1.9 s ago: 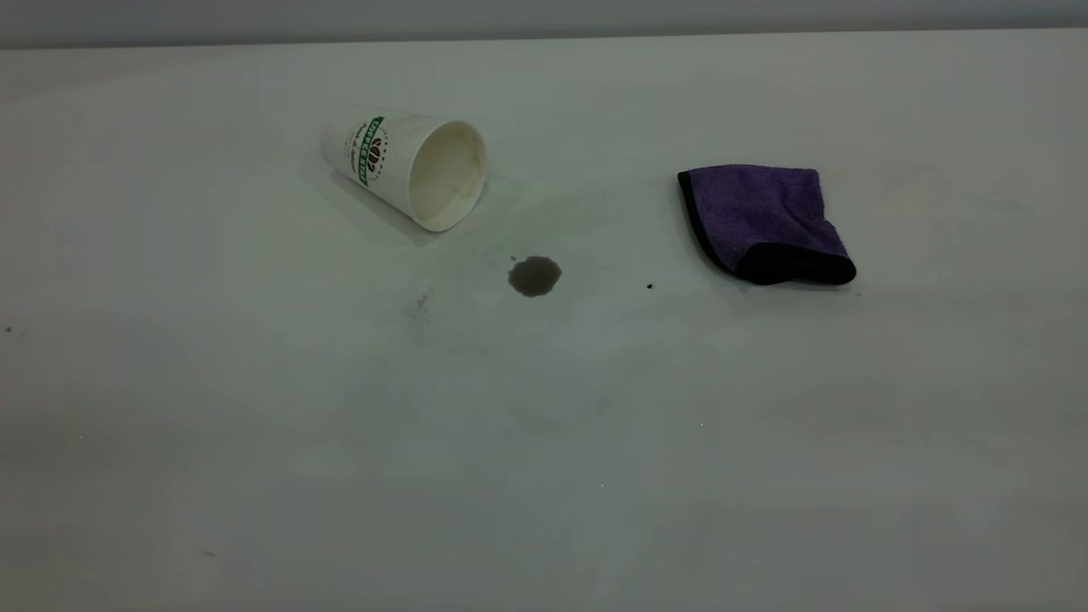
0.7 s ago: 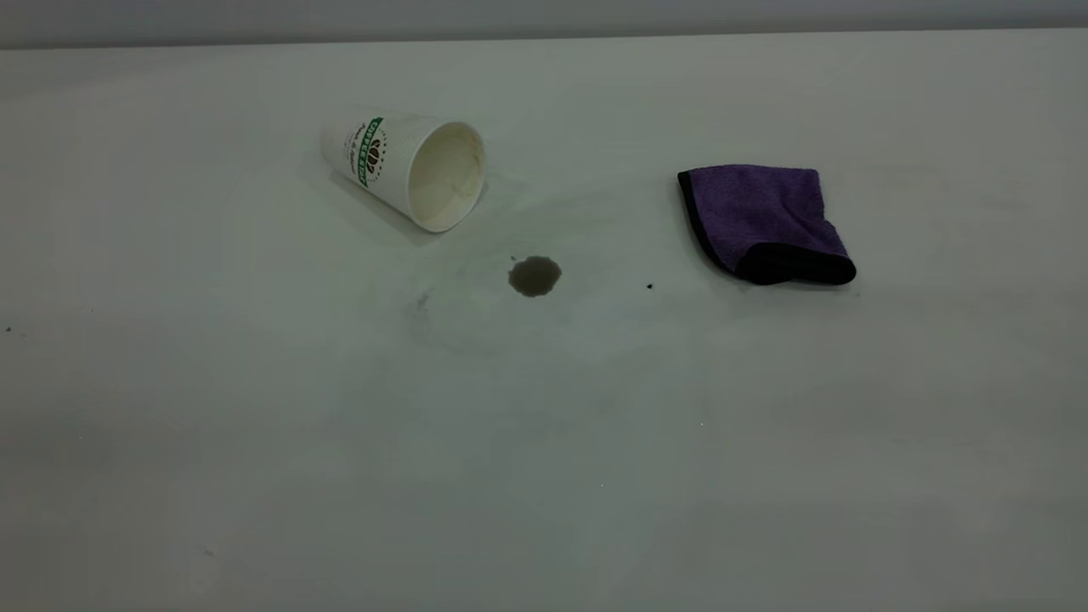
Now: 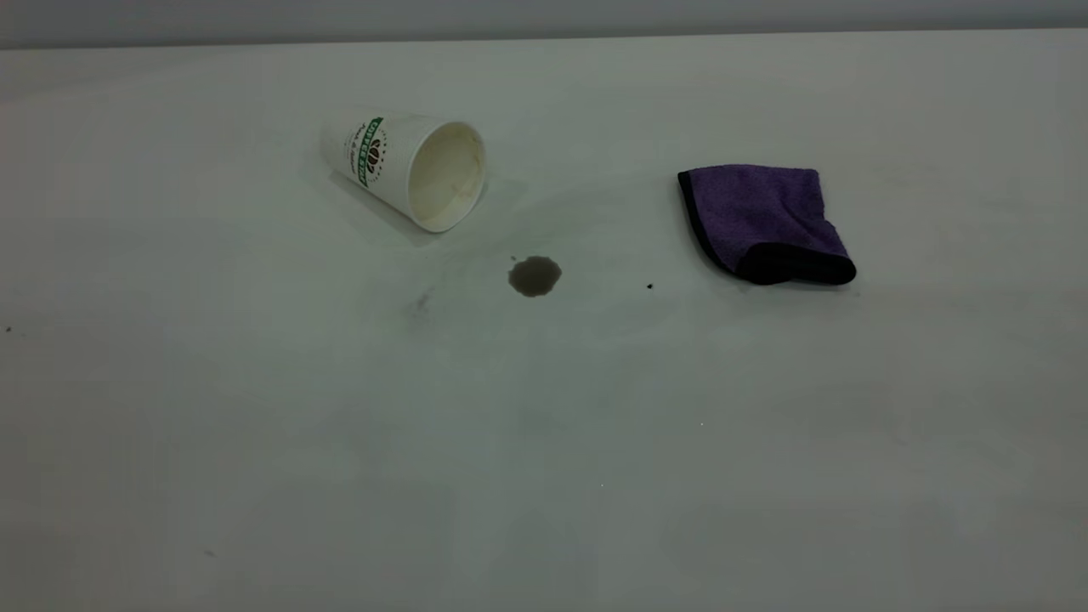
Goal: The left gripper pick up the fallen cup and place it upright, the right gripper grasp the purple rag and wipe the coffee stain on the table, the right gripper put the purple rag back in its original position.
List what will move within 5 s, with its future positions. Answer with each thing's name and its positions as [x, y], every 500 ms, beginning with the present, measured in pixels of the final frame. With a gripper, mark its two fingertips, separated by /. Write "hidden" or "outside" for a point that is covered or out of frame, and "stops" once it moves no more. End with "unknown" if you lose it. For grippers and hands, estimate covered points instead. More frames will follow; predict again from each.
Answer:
white paper cup: [408, 170] [408, 170] [408, 170] [408, 170] [403, 168] [401, 143] [403, 105] [398, 98] [396, 118] stops
robot's left gripper: outside outside outside/[247, 35] [361, 61]/[423, 132] [406, 82]/[434, 151] [368, 63]/[369, 65] outside [353, 72]/[354, 73] [357, 104]/[364, 106] [308, 29]/[367, 47] outside

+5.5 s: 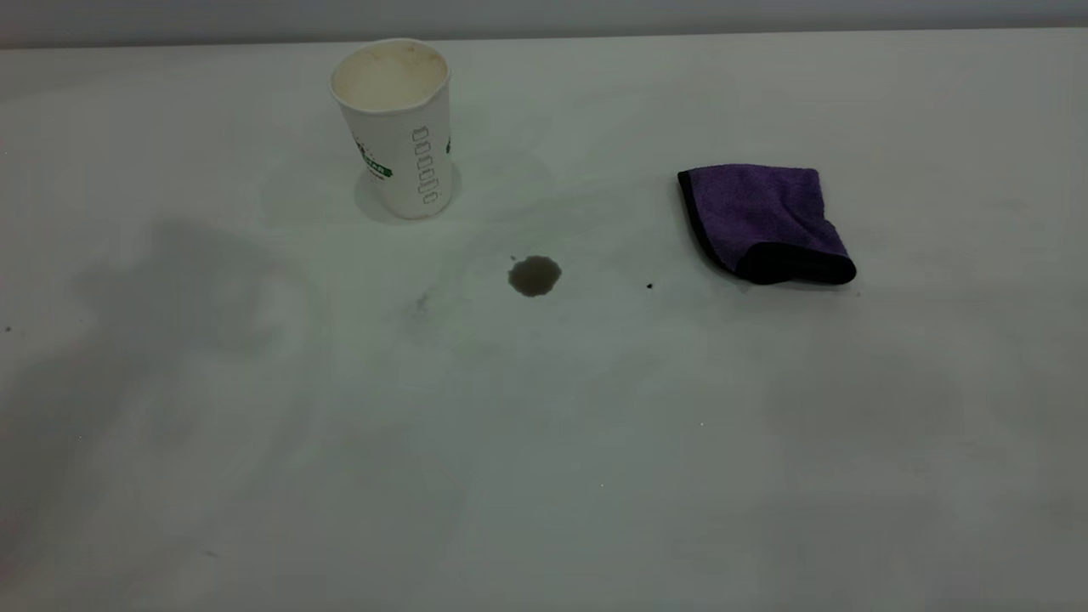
robot's right gripper: outside outside outside outside outside outside outside outside [950, 69]/[1051, 45] [787, 151]/[860, 125] [771, 212]/[832, 185]

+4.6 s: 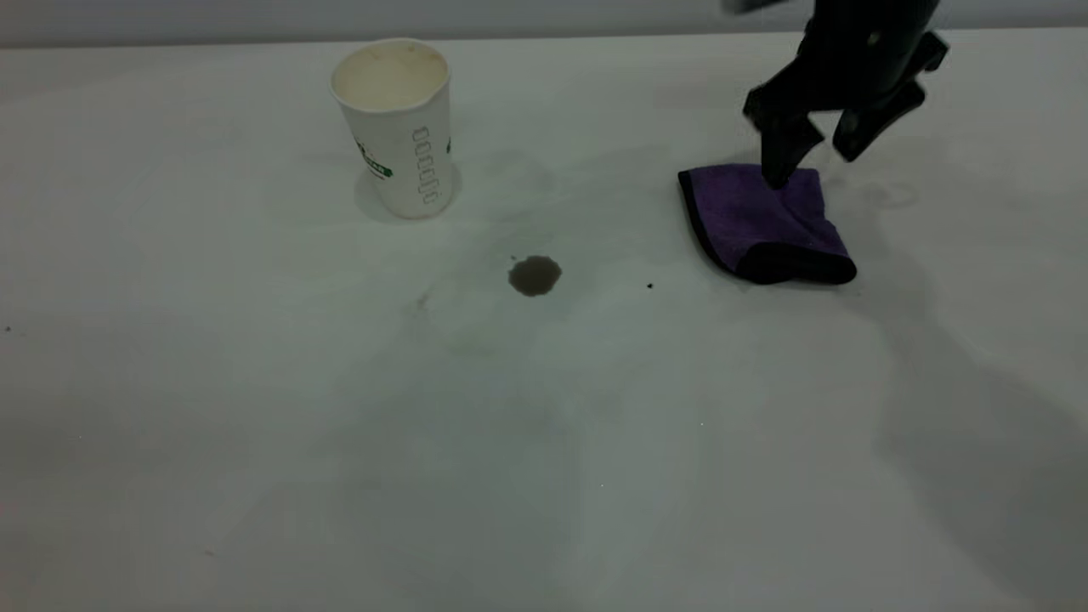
purple rag with black trim: [765, 223] [763, 223] [722, 220] [561, 251] [497, 294] [619, 254] [795, 220] [852, 216] stops
robot's right gripper: [782, 162]/[852, 136] [767, 217]/[827, 189] [750, 210]/[757, 207] [557, 209]/[563, 204] [466, 292]/[473, 287] [626, 235]/[633, 231] [843, 209]/[860, 206] outside outside outside outside

